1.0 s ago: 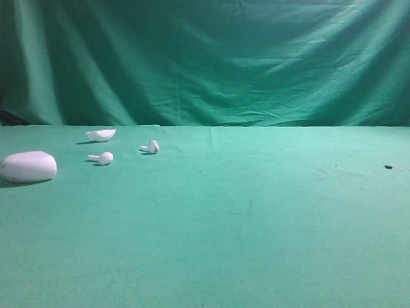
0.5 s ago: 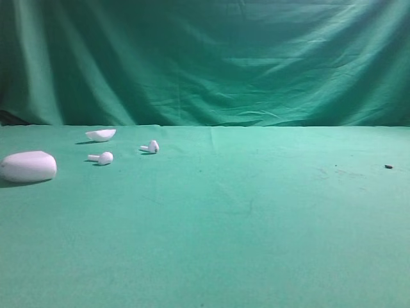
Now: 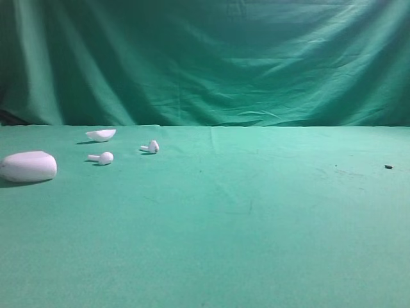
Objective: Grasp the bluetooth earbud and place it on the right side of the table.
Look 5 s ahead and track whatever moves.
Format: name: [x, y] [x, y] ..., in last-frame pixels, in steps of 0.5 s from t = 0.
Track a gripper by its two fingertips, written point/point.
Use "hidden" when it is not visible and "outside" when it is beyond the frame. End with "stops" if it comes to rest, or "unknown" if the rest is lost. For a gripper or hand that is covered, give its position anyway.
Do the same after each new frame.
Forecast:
white bluetooth earbud: [151, 147] [151, 147] [151, 147] [151, 147] [151, 147] [151, 147] [151, 147] [151, 147] [152, 143] [152, 130] hidden
black robot gripper: outside outside outside outside [254, 58]/[264, 60] [152, 100]/[174, 99] [134, 143]/[169, 137] [138, 153]/[169, 149] [147, 148]/[159, 147] [146, 135]/[158, 133] outside

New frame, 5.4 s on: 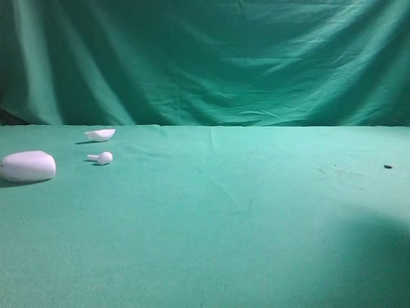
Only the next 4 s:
black robot gripper: outside outside [401, 170]/[409, 168] [386, 133]/[409, 130] outside outside outside outside outside

